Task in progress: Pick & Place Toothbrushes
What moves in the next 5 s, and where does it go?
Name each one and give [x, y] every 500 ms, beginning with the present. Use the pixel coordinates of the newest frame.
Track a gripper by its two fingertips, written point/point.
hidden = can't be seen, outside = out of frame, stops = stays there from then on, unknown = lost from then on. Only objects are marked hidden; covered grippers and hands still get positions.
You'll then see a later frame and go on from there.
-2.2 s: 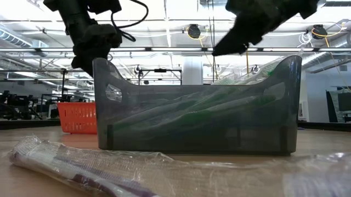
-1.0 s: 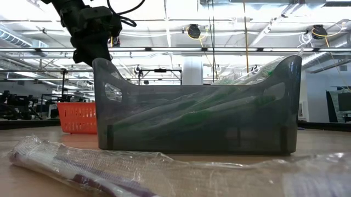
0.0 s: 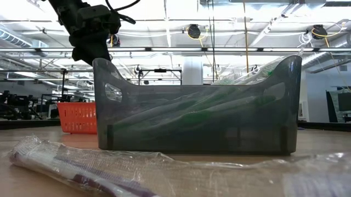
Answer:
wrapped pink toothbrush: hidden hidden hidden [344, 14] [296, 10] [247, 6] [198, 2] [196, 3] [196, 4] [196, 5] [188, 8]
robot's left gripper: [110, 76]/[113, 72] [114, 73]/[117, 69] [115, 73]/[118, 68] [140, 48]/[142, 42] outside outside outside outside outside outside outside

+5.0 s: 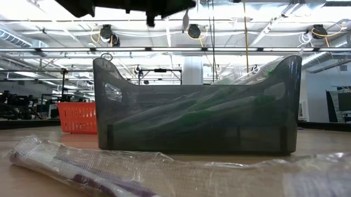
wrapped pink toothbrush: [188, 8] [177, 37] [176, 51] [174, 65] hidden hidden hidden hidden hidden hidden hidden
robot's left gripper: outside [178, 47]/[178, 47] [171, 73]/[171, 73] [169, 77]/[171, 77] [169, 85]/[173, 84] [168, 85]/[174, 84] [170, 74]/[175, 70] [169, 62]/[172, 55] [169, 62]/[171, 55] [167, 65]/[170, 57] [165, 67]/[168, 60]
robot's right gripper: outside [204, 0]/[206, 9] [210, 21]/[211, 29] [211, 24]/[212, 32] [211, 23]/[212, 31] [214, 22]/[213, 31] outside/[295, 22] outside outside outside outside

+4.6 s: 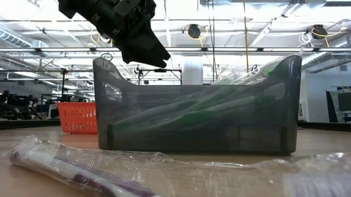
wrapped pink toothbrush: hidden hidden hidden [336, 18] [294, 12] [234, 5] [217, 5] [217, 6] [216, 7] [209, 12] [184, 28]
robot's left gripper: [166, 65]/[169, 58] [165, 68]/[168, 60] [165, 67]/[168, 60] [170, 60]/[174, 52] [187, 24]/[190, 13] [191, 1]/outside outside outside outside [220, 5]/[220, 5] [190, 34]/[190, 34]
robot's right gripper: outside outside outside outside outside outside outside outside outside outside [202, 3]/[206, 9]

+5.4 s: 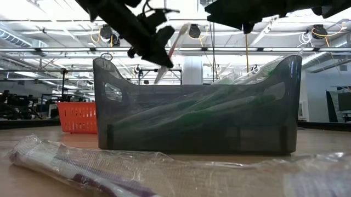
wrapped purple toothbrush: [137, 176] [137, 176] [137, 176] [137, 176] [137, 176] [137, 176] [137, 176] [136, 175] [124, 131] [105, 59] [101, 15]
robot's left gripper: [173, 64]/[173, 64] [171, 78]/[172, 78] [171, 86]/[174, 85] [169, 85]/[177, 83] [141, 58]/[142, 45] [66, 11]/outside [33, 42]/outside [36, 136]/outside [49, 157]/[2, 172] outside outside
robot's right gripper: [204, 19]/[206, 25] [210, 15]/[211, 24] [215, 19]/[214, 28] [215, 23]/[215, 31] [216, 25]/[215, 32] [215, 23]/[215, 31] [215, 23]/[215, 31] [215, 23]/[215, 31] [215, 23]/[215, 31] [215, 24]/[215, 32] [218, 17]/[215, 27]

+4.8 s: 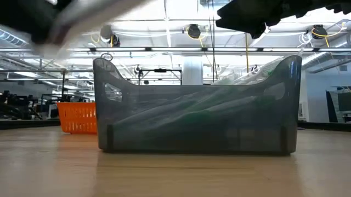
wrapped purple toothbrush: [94, 16] [110, 12] [126, 7] [141, 2] [143, 3] [149, 7] [162, 34] [155, 43] [149, 36] [149, 36] [150, 30]
robot's left gripper: [42, 47]/[41, 47] outside outside outside outside [147, 6]/[152, 0] [151, 15]/[156, 11] [142, 38]/[148, 37] [140, 42]/[147, 42] [145, 47]/[151, 47] [152, 44]/[155, 44]
robot's right gripper: [215, 24]/[215, 32] [220, 6]/[214, 18] outside outside outside outside [169, 15]/[169, 16] [161, 25]/[161, 26] [156, 16]/[156, 16] [157, 11]/[157, 12] [160, 3]/[160, 3]

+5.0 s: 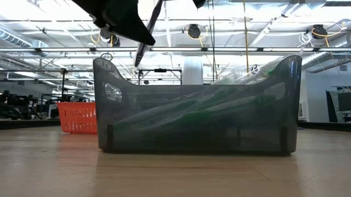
wrapped purple toothbrush: [150, 30] [148, 26] [123, 27] hidden hidden hidden hidden hidden hidden hidden hidden
robot's left gripper: [152, 44]/[155, 44] [153, 39]/[153, 39] [125, 46]/[125, 46] [103, 85]/[104, 85] [98, 102]/[100, 102] [96, 102]/[105, 103] [68, 75]/[63, 66] outside outside outside outside
robot's right gripper: [160, 3]/[160, 3] [164, 5]/[164, 7] [176, 31]/[175, 38] [180, 23]/[177, 33] [178, 14]/[175, 24] [178, 14]/[175, 24] [180, 18]/[177, 28] stops

